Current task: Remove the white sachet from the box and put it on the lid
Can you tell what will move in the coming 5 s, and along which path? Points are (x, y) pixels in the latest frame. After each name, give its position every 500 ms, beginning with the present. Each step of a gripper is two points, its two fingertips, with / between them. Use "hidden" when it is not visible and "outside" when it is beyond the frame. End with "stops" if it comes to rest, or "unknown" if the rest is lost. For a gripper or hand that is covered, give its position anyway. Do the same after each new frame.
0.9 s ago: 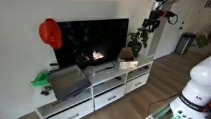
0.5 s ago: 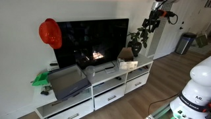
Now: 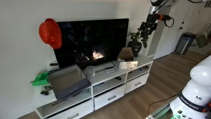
gripper: (150, 34)/(142, 34) (143, 44)/(135, 45) (137, 49)/(131, 49) (135, 52)/(130, 52) (134, 52)/(129, 52) (134, 55)/(129, 55) (131, 58)/(127, 57) (127, 59)/(125, 59) (126, 61)/(124, 61) (124, 61)/(124, 61) (124, 61)/(124, 61)

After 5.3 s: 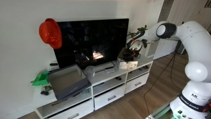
white sachet: (122, 60) (122, 56) (125, 54) (131, 53) (138, 55) (139, 58) (136, 59) stops
gripper: (124, 59)/(124, 59) (124, 53)/(124, 53) (125, 49)/(125, 49) (133, 48)/(133, 48) (145, 49)/(145, 48) (149, 53)/(149, 53) (143, 53)/(143, 53) (139, 52)/(139, 52) (138, 57)/(138, 57) (141, 61)/(141, 61) (140, 58)/(138, 57)

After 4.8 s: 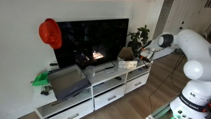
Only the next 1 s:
gripper: (141, 60)/(140, 60) (141, 55)/(137, 53) (145, 51)/(139, 49)

